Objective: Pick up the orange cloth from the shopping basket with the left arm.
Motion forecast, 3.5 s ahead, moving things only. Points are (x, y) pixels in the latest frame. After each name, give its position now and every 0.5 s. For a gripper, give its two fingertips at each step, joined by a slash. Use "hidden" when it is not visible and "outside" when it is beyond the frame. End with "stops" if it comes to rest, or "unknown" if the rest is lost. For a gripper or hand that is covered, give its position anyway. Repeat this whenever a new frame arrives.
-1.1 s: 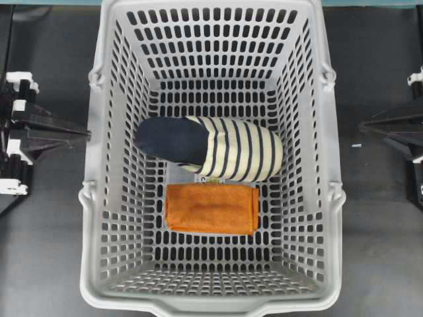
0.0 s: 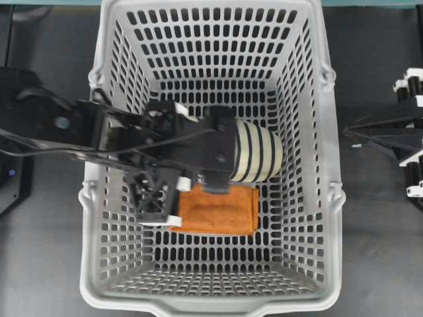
orange cloth: (211, 209) (211, 209) (211, 209) (211, 209) (212, 207) (212, 195) (214, 184) (214, 182)
left gripper: (183, 137)/(180, 195) (201, 161)/(195, 221) (205, 176)/(199, 230) (204, 179)/(198, 230) (202, 196)/(201, 203) (200, 180)/(199, 186) (198, 162)/(197, 170) (199, 160)/(198, 167)
right gripper: (344, 128)/(344, 132) (347, 127)/(347, 131) (346, 129)/(346, 133) (345, 130)/(345, 134) (347, 129)/(347, 133) (355, 125)/(355, 129) (361, 121)/(361, 125) (360, 120)/(360, 124)

